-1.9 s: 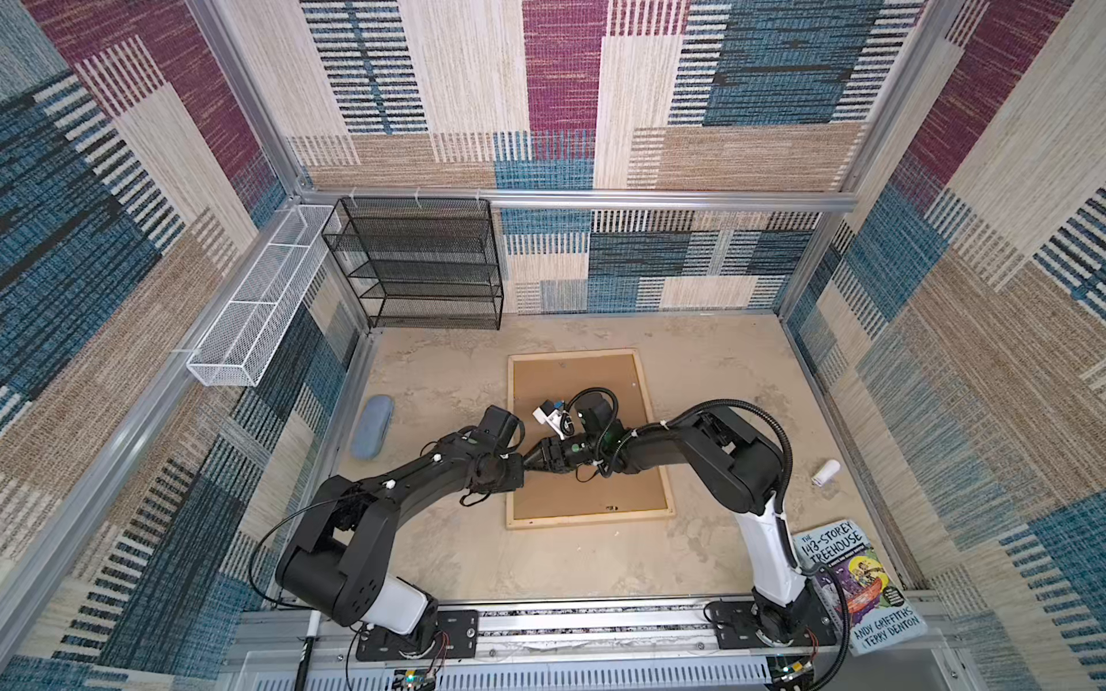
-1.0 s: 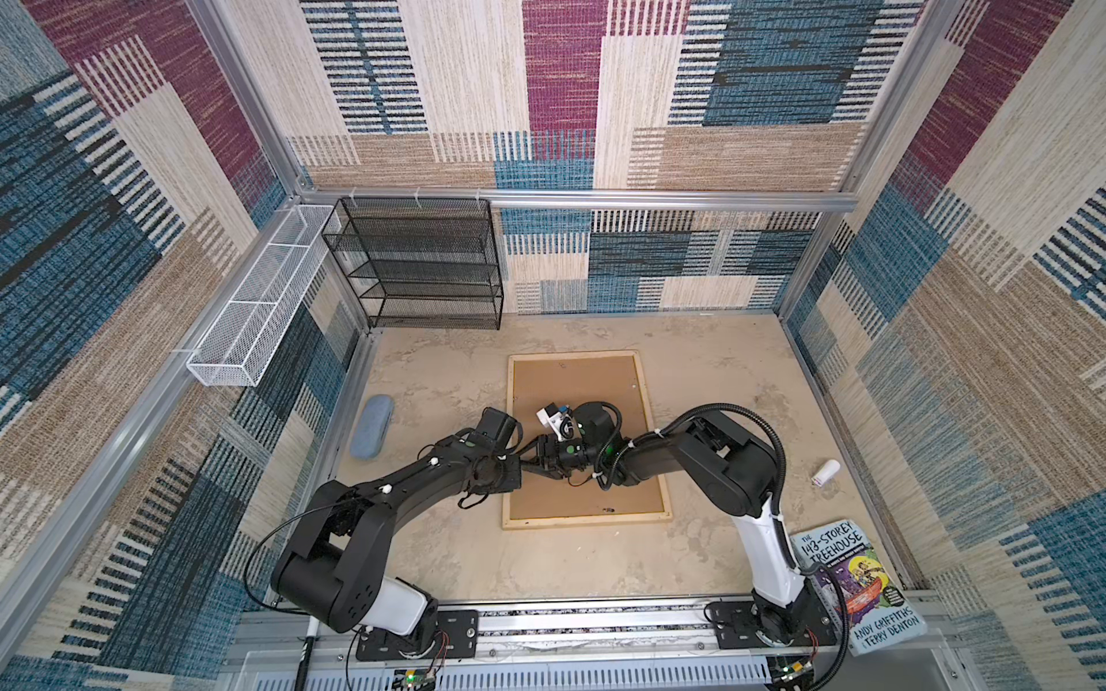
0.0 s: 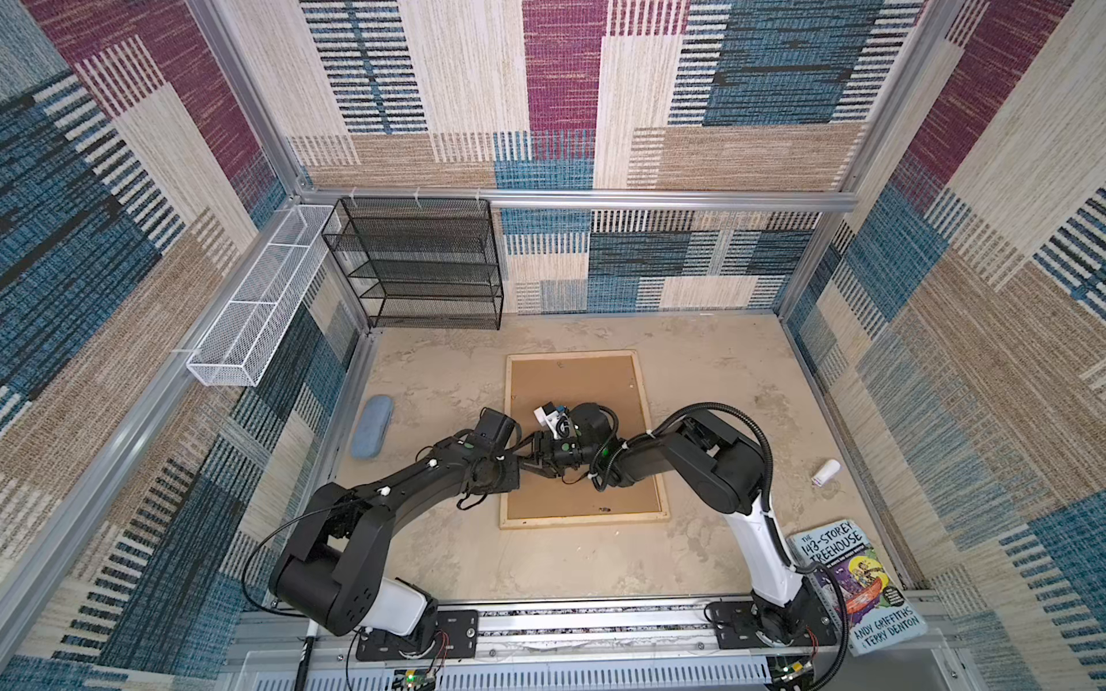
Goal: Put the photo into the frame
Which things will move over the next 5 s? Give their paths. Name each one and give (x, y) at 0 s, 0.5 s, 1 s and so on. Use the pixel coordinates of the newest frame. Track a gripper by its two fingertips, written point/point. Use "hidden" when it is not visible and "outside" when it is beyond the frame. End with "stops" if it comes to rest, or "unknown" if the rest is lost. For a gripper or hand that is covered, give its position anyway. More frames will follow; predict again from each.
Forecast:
wooden picture frame: (579, 435) (577, 434) (577, 434) (577, 434) (576, 431) (575, 428) (582, 427) (579, 411) (600, 415) stops
robot's left gripper: (504, 481)/(510, 480) (501, 472)/(515, 471) (485, 470)/(500, 468) (502, 523)/(518, 521) (518, 537)/(533, 533) (512, 525)/(527, 519) (487, 502)/(503, 495) (478, 452)/(492, 445) (489, 439)/(504, 433) (500, 453)/(516, 449) (504, 451)/(514, 449)
robot's right gripper: (509, 460)/(520, 469) (508, 455)/(518, 464) (517, 443)/(530, 450) (557, 357)/(573, 359) (583, 337)/(602, 337) (586, 343)/(607, 342) (639, 354)/(659, 358) (665, 406)/(688, 411) (682, 426)/(706, 435) (677, 412)/(699, 420) (671, 409)/(692, 416)

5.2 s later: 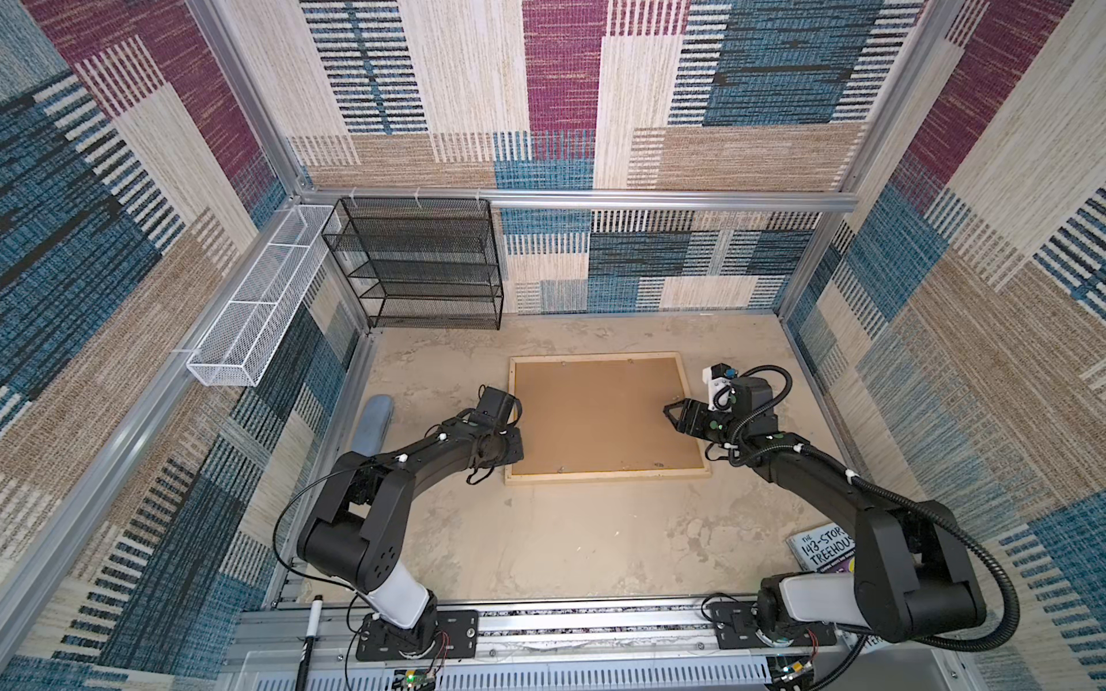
robot's left gripper: (504, 453)/(513, 451) (507, 461)/(514, 460) (518, 470)/(525, 469) (518, 470)/(525, 469) (519, 470)/(526, 470) (511, 470)/(524, 469) (510, 460)/(520, 459) stops
robot's right gripper: (665, 409)/(686, 415) (601, 421)/(618, 423) (548, 440)/(558, 442) (529, 446)/(534, 447) (524, 441)/(528, 442) (528, 437)/(531, 438) (536, 428)/(541, 426) (530, 440)/(535, 437) stops

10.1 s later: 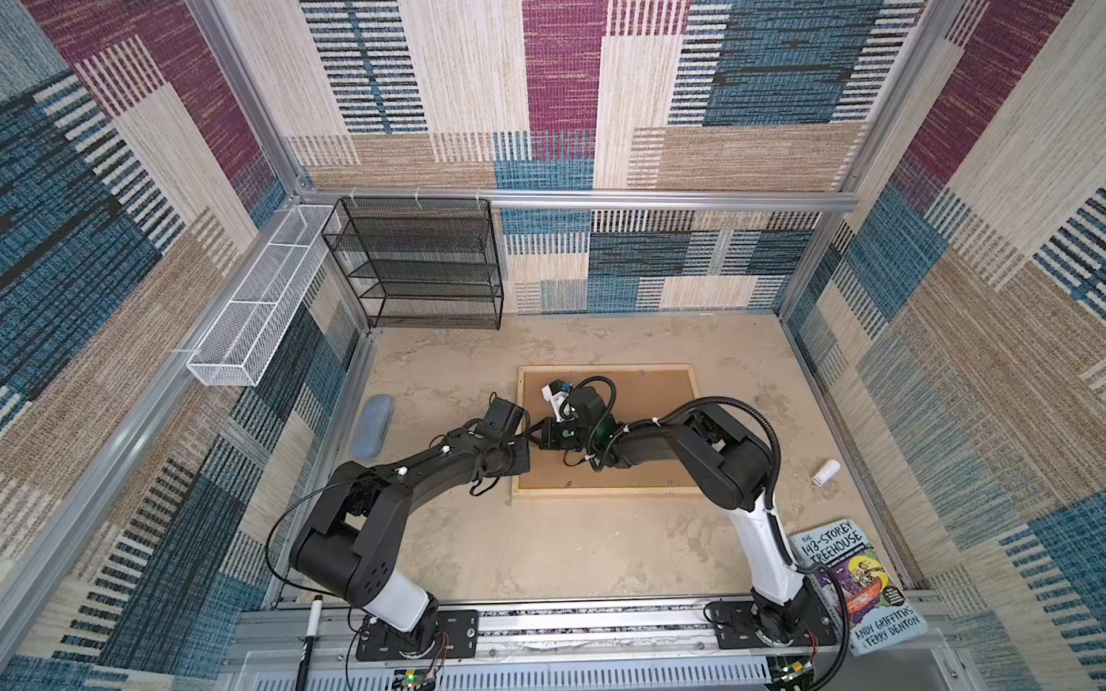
robot's left gripper: (514, 462)/(520, 461) (513, 466)/(518, 465) (514, 467)/(520, 465) (515, 467)/(520, 465) (516, 461)/(521, 459) (513, 465)/(519, 463) (510, 461)/(515, 459) (507, 457)/(520, 454) (513, 479)/(530, 477) (517, 503)/(534, 500) (520, 497)/(536, 493)
robot's right gripper: (525, 437)/(526, 437) (529, 447)/(529, 447) (526, 446)/(527, 446) (527, 444)/(527, 444) (527, 442)/(527, 442) (522, 443)/(523, 443) (523, 441)/(523, 441) (556, 420)/(563, 420) (570, 366)/(592, 364) (565, 355)/(588, 348) (575, 351)/(596, 343)

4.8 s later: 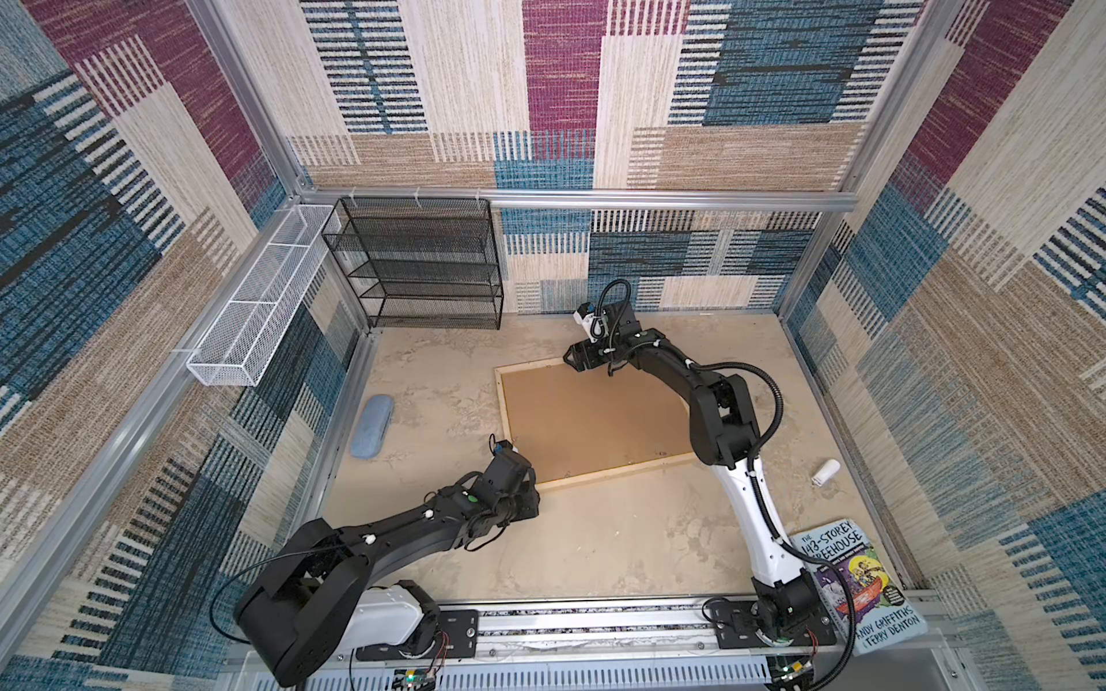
wooden picture frame: (594, 415) (598, 413) (602, 412) (603, 409) (598, 403) (596, 406) (596, 407) (596, 407) (596, 414) (596, 431) (596, 448)
robot's left gripper: (522, 501)/(538, 497) (507, 488)/(523, 482) (500, 460)/(516, 454) (509, 435)/(523, 431) (512, 422)/(526, 417) (522, 392)/(537, 389) (528, 375)/(542, 374) (526, 382)/(534, 382) (525, 398)/(530, 398) (521, 429)/(527, 427) (521, 433)/(526, 432)
robot's right gripper: (566, 357)/(589, 348) (596, 345)/(617, 338) (634, 350)/(657, 349) (657, 391)/(681, 394) (645, 432)/(671, 434) (644, 431)/(671, 434) (650, 419)/(678, 422) (651, 417)/(678, 419) (629, 404)/(648, 405) (559, 381)/(567, 381) (529, 393)/(534, 393)

